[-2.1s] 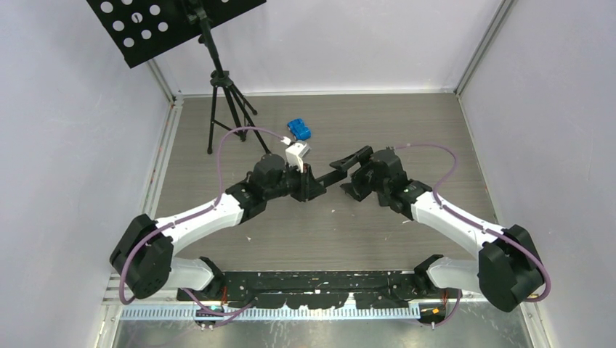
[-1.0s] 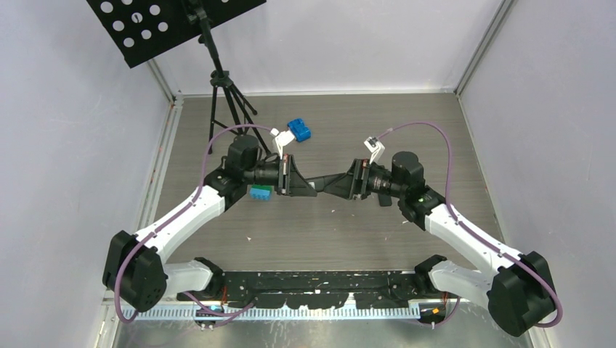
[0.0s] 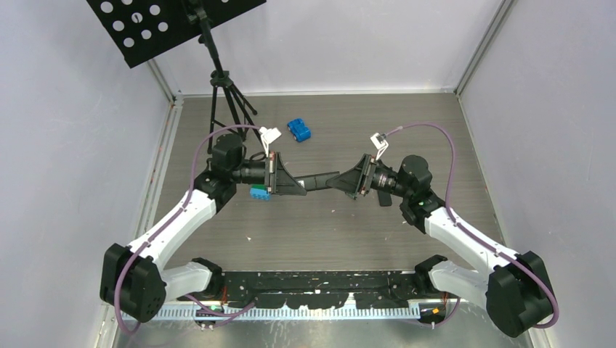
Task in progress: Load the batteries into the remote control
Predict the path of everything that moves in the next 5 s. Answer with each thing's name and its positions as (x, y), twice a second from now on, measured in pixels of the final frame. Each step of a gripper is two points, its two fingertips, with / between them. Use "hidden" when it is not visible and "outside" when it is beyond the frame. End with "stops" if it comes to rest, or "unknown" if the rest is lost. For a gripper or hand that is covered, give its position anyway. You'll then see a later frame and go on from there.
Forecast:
black remote control: (315, 182) (312, 189) (306, 192) (310, 198) (315, 204) (320, 208) (321, 200) (323, 175) (317, 158) (310, 160) (300, 174)
black battery cover: (328, 180) (325, 188) (324, 188) (331, 198) (339, 210) (345, 218) stops
robot's left gripper: (306, 192)/(307, 192) (303, 197)/(304, 197) (300, 200)/(302, 199) (293, 206)/(296, 206) (302, 208)/(305, 209) (312, 214)/(314, 216) (313, 212)/(314, 215) (314, 171)/(320, 178) (317, 150)/(320, 150) (314, 146)/(314, 146) (300, 167)/(302, 168)
robot's right gripper: (328, 182)/(332, 181) (332, 186)/(334, 186) (333, 186)/(335, 186) (342, 208)/(344, 210) (340, 198)/(356, 201) (335, 203)/(343, 199) (335, 204)/(335, 204) (344, 174)/(344, 174) (331, 166)/(331, 166) (329, 165)/(330, 167) (348, 170)/(360, 173)

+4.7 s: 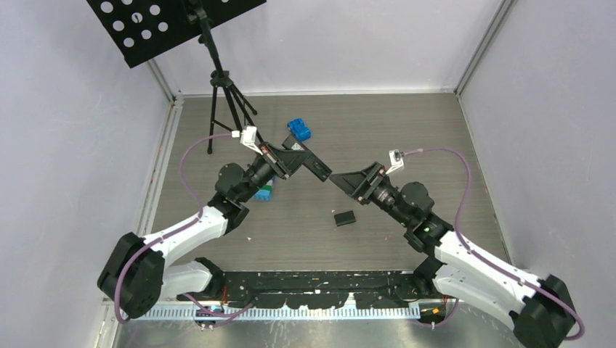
black remote control: (307, 159) (295, 185) (295, 195) (296, 198) (297, 197) (301, 197) (304, 198) (310, 198) (320, 197) stops
green and black battery: hidden (350, 191) hidden (350, 191) (350, 191) (350, 187) (350, 182) (344, 189) (330, 209) stops
green and black battery: hidden (348, 193) hidden (348, 193) (350, 194) (347, 199) (343, 205) (341, 208) hidden hidden hidden
robot's left gripper: (308, 150)/(309, 150) (298, 179)/(300, 180) (300, 189)/(302, 190) (300, 192)/(302, 193) (302, 192)/(304, 193) (302, 191)/(304, 192) (304, 192)/(306, 192) (312, 194)/(314, 193) (321, 192)/(323, 191) stops
robot's right gripper: (331, 175)/(338, 180) (350, 179)/(361, 180) (347, 195)/(360, 192) (342, 190)/(355, 186) (345, 189)/(352, 187) (345, 187)/(350, 185) (349, 184)/(351, 183) (343, 183)/(345, 183) (327, 207)/(329, 207) (326, 209)/(329, 208) (323, 209)/(336, 207)

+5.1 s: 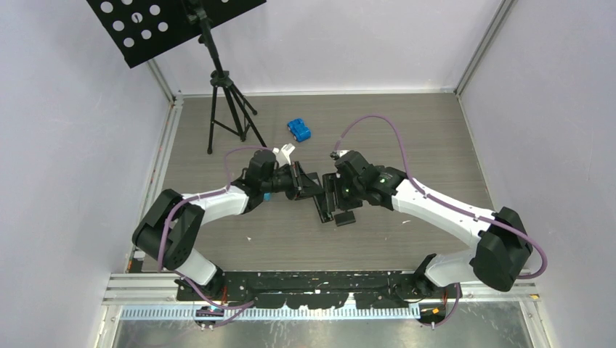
black remote control: (320, 197) (321, 189) (321, 183) (320, 182) (318, 181) (316, 178) stops
green and black battery: (327, 210) (330, 202) (332, 194) (330, 194) (329, 192) (327, 189) stops
robot's left gripper: (322, 192)/(324, 191) (324, 184)/(325, 182) (324, 177)/(324, 175) (323, 177)/(324, 175) (322, 176)/(323, 173) (320, 172)/(321, 169) stops
robot's right gripper: (322, 209)/(338, 206) (326, 196)/(343, 202) (333, 190)/(345, 202) (331, 189)/(336, 196) (329, 185)/(332, 191) (327, 180)/(328, 183) (324, 178)/(326, 182) (326, 183)/(329, 186) (324, 181)/(327, 184) (320, 176)/(322, 179) (319, 178)/(325, 183)

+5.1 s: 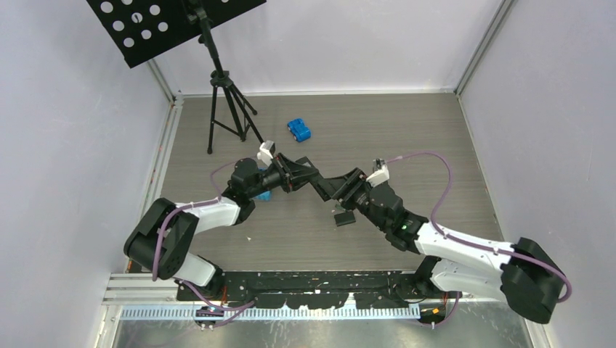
black remote control: (314, 179) (306, 188) (301, 195) (298, 197) (297, 196) (296, 196) (295, 196) (294, 195) (295, 194) (301, 192) (306, 189)
green and black battery: (324, 190) (314, 202) (307, 211) (305, 213) (304, 212) (303, 211) (302, 211) (301, 210) (302, 209) (308, 207) (314, 205)
robot's left gripper: (318, 173)/(318, 170) (312, 183)/(313, 183) (304, 189)/(305, 190) (303, 192)/(304, 193) (302, 190)/(304, 191) (301, 189)/(302, 190) (300, 189)/(301, 189) (298, 188)/(300, 189) (297, 188)/(299, 188) (298, 187)/(300, 188) (310, 183)/(311, 183)
robot's right gripper: (319, 180)/(328, 187) (338, 185)/(354, 188) (338, 206)/(353, 204) (336, 207)/(347, 203) (331, 204)/(342, 201) (324, 208)/(337, 210) (336, 197)/(349, 201) (347, 183)/(363, 190) (357, 172)/(371, 180) (367, 176)/(369, 176) (351, 180)/(353, 180)

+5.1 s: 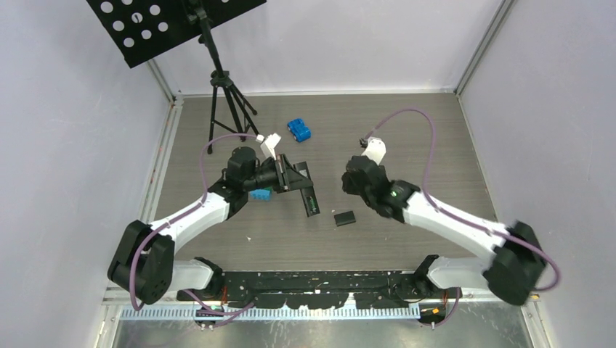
black remote control: (307, 188) (308, 187) (310, 186) (309, 185) (309, 183) (310, 173) stops
green and black battery: (314, 204) (315, 202) (317, 200) (317, 199) (317, 197) (319, 189) hidden hidden hidden (316, 186) (315, 189)
green and black battery: hidden hidden (317, 199) (315, 199) (314, 198) (315, 190) hidden hidden hidden (312, 187) (311, 190)
robot's left gripper: (310, 183)/(312, 182) (314, 180)/(315, 180) (315, 179)/(316, 178) (315, 178)/(316, 177) (314, 176)/(316, 175) (314, 167)/(315, 166) (313, 161)/(314, 160) stops
robot's right gripper: (346, 177)/(348, 177) (326, 184)/(328, 184) (315, 190)/(317, 189) (312, 194)/(315, 192) (313, 193)/(320, 190) (320, 182)/(337, 190) (303, 179)/(315, 194) (304, 174)/(312, 188) (309, 171)/(314, 185) (308, 171)/(312, 183) (306, 174)/(308, 178)

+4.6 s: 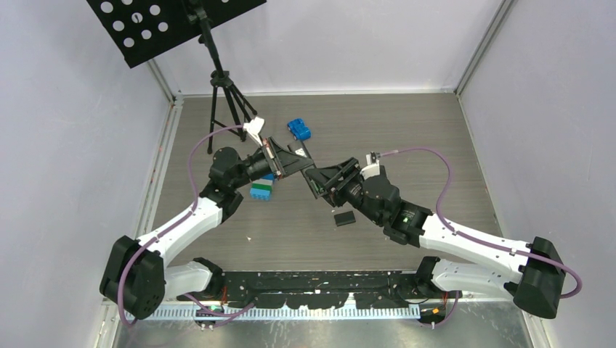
black remote control: (306, 169) (305, 172) (305, 174) (303, 176) (297, 180) (286, 181) (280, 182) (278, 181) (277, 181) (280, 180) (285, 181)
green and black battery: (316, 186) (315, 189) (314, 191) (313, 193) (306, 195) (296, 195) (291, 196) (289, 195) (288, 194) (290, 194) (296, 194)
green and black battery: (312, 187) (311, 190) (310, 192) (308, 195) (302, 197) (292, 197) (287, 198) (285, 197) (284, 196) (287, 196) (292, 196)
robot's left gripper: (312, 161)/(313, 160) (309, 160)/(309, 158) (310, 164)/(311, 163) (310, 169)/(311, 168) (301, 172)/(302, 171) (284, 172)/(286, 171) (281, 174)/(283, 174) (278, 173)/(281, 172) (278, 173)/(281, 172) (280, 174)/(283, 173) (287, 174)/(289, 173)
robot's right gripper: (307, 172)/(312, 182) (306, 174)/(308, 178) (310, 183)/(317, 189) (310, 190)/(312, 190) (324, 189)/(339, 190) (351, 212)/(369, 210) (344, 223)/(362, 214) (343, 224)/(359, 212) (341, 211)/(358, 201) (339, 212)/(357, 206) (341, 217)/(356, 212)

